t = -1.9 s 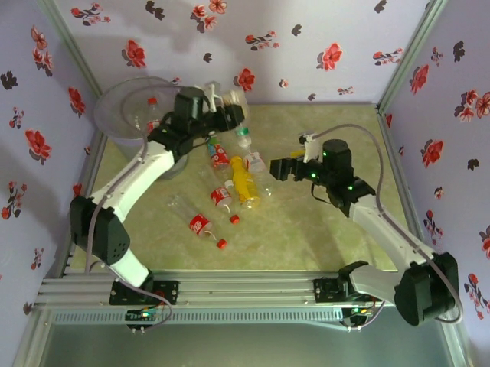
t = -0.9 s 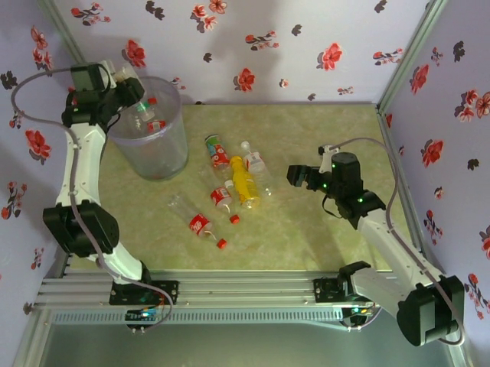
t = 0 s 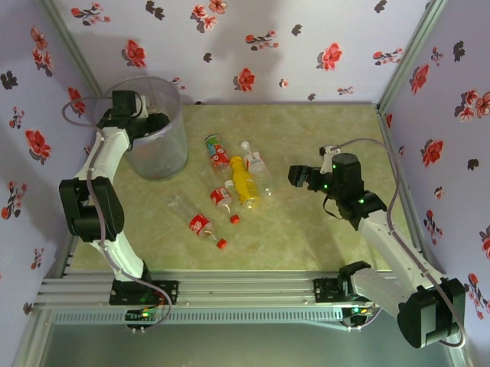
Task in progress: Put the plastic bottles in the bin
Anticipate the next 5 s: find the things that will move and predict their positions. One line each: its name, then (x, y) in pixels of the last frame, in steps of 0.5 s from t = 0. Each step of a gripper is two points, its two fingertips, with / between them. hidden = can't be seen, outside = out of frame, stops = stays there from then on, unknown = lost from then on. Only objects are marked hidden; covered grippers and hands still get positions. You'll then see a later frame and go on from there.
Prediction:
clear bottle with green label: (155, 125) (157, 134) (157, 139) stops
clear bottle with white and red label: (258, 170) (258, 170) (258, 170) (258, 170) (258, 168) (257, 167) (260, 162) (262, 157) (265, 154) (258, 139) (219, 109)
robot's left gripper: (157, 130)/(167, 125) (153, 133)/(172, 124) (142, 115)/(164, 106) (121, 121)/(148, 112) (153, 157)/(175, 147) (164, 155)/(185, 145) (206, 152)/(224, 143) (243, 144)/(261, 136) (256, 146)/(267, 140) (256, 142)/(265, 138) (218, 94)/(228, 90)
robot's right gripper: (293, 169)/(317, 170) (293, 172)/(317, 174) (279, 177)/(302, 175) (261, 182)/(281, 179) (256, 183)/(276, 179) (259, 187)/(274, 183) (266, 180)/(280, 177) (264, 183)/(275, 181) (263, 182)/(274, 179) (259, 184)/(280, 178) (290, 178)/(314, 176)

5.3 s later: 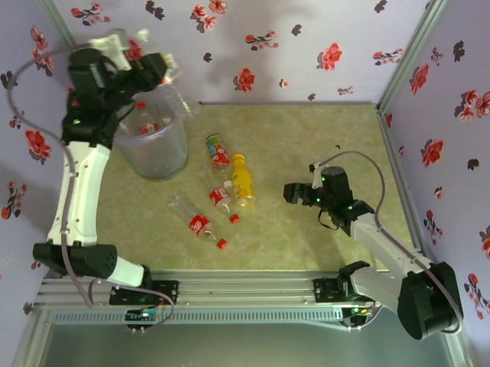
clear bottle with white and red label: (168, 76) (120, 88) (130, 106) (139, 124) (143, 131) stops
yellow bottle: (243, 181) (243, 181) (243, 181) (243, 181) (243, 181) (243, 181) (243, 181) (242, 181) (244, 178) (249, 171) (248, 165)
robot's left gripper: (152, 61)/(164, 57) (101, 79)/(114, 73) (115, 104)/(126, 99) (136, 122)/(146, 119) (133, 129)/(155, 122) (134, 125)/(157, 118) (124, 113)/(150, 105) (153, 128)/(177, 121) (178, 143)/(200, 135) (192, 144)/(215, 138) (219, 141)/(241, 136)
robot's right gripper: (288, 188)/(311, 187) (287, 187)/(310, 186) (287, 189)/(311, 188) (286, 187)/(310, 186) (284, 189)/(308, 188) (279, 189)/(303, 188) (243, 187)/(264, 183) (239, 194)/(260, 191) (240, 196)/(257, 194) (245, 191)/(261, 190) (245, 187)/(260, 183)

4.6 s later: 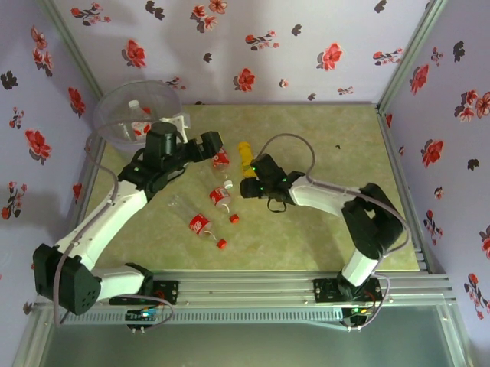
yellow bottle: (250, 169) (247, 164) (245, 158) (242, 151) (220, 124) (198, 96) (144, 97) (138, 106) (152, 112) (155, 114) (155, 117)
robot's left gripper: (197, 143)/(219, 137) (222, 142)/(244, 136) (232, 140)/(248, 134) (238, 141)/(245, 138) (234, 124)/(241, 122) (182, 75)/(190, 72) (115, 85)/(120, 78) (117, 95)/(122, 88) (143, 102)/(151, 97) (147, 104)/(156, 99) (142, 105)/(164, 96)
robot's right gripper: (246, 188)/(263, 186) (244, 188)/(258, 185) (239, 183)/(251, 179) (238, 181)/(250, 177) (252, 177)/(272, 171) (276, 178)/(300, 174) (277, 183)/(301, 180) (277, 185)/(302, 182) stops

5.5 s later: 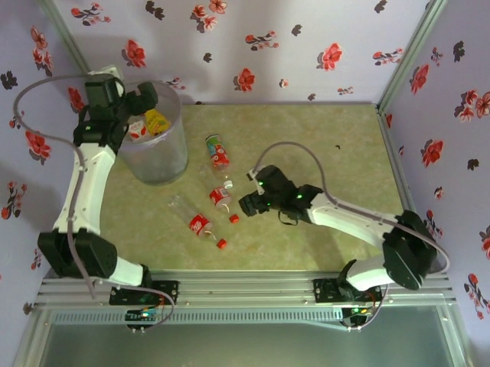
clear cola bottle with red cap: (217, 192) (217, 192) (217, 192) (219, 191) (234, 181) (256, 163) (261, 159) (262, 159) (220, 114) (134, 78) (123, 93)
robot's left gripper: (119, 99)/(148, 89) (135, 123)/(162, 112) (134, 123)/(161, 112) (138, 126)/(164, 114) (169, 123)/(195, 116) (231, 130)/(255, 127) (256, 141)/(274, 138) (261, 138)/(269, 137) (216, 89)/(226, 88) (105, 43)/(118, 40) (97, 65)/(111, 63)
robot's right gripper: (245, 201)/(266, 189) (219, 210)/(239, 198) (215, 210)/(233, 201) (219, 208)/(232, 201) (228, 198)/(241, 191) (253, 182)/(266, 178) (255, 179)/(268, 176) (252, 181)/(271, 175) (271, 176)/(295, 170) (270, 188)/(294, 183) (271, 190)/(295, 185)

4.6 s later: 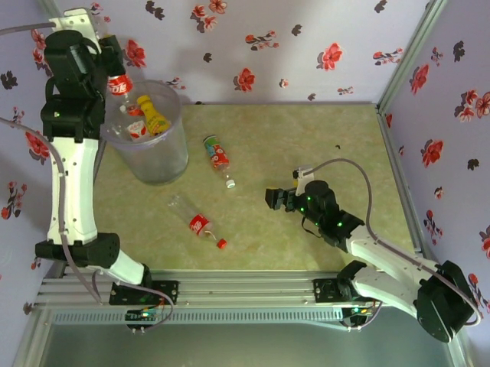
clear cola bottle with red cap: (115, 73) (125, 97) (134, 118) (139, 125) (142, 127) (144, 126) (147, 125) (151, 127) stops
robot's left gripper: (93, 42)/(107, 39) (102, 69)/(114, 68) (124, 100)/(135, 98) (122, 108)/(139, 101) (118, 112)/(143, 103) (125, 107)/(141, 101) (143, 106)/(160, 99) (145, 109)/(166, 100) (128, 118)/(157, 108) (148, 131)/(176, 123) (152, 135)/(179, 125)
robot's right gripper: (269, 188)/(293, 183) (271, 190)/(295, 185) (272, 191)/(296, 185) (273, 192)/(297, 186) (272, 193)/(297, 187) (267, 191)/(292, 185) (245, 182)/(269, 175) (218, 177)/(240, 172) (216, 176)/(239, 171) (220, 176)/(237, 172) (223, 176)/(236, 173)

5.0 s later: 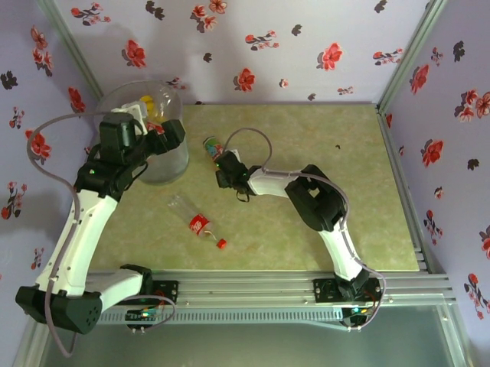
bottle with colorful red and green label: (220, 159) (239, 148) (261, 144) (265, 142) (264, 142) (244, 123) (195, 97) (144, 102) (105, 109) (117, 124) (125, 133)
robot's left gripper: (152, 135)/(179, 125) (184, 131)/(209, 123) (232, 128)/(251, 120) (253, 132)/(267, 125) (256, 134)/(269, 127) (253, 126)/(262, 121) (160, 50)/(170, 43) (85, 74)/(99, 67) (89, 95)/(102, 90) (108, 115)/(120, 110) (105, 121)/(132, 109)
robot's right gripper: (223, 176)/(236, 173) (246, 167)/(259, 165) (263, 167)/(274, 166) (262, 164)/(272, 163) (260, 165)/(269, 165) (257, 169)/(275, 168) (272, 175)/(293, 175) (270, 180)/(291, 181) (271, 183)/(291, 183) stops

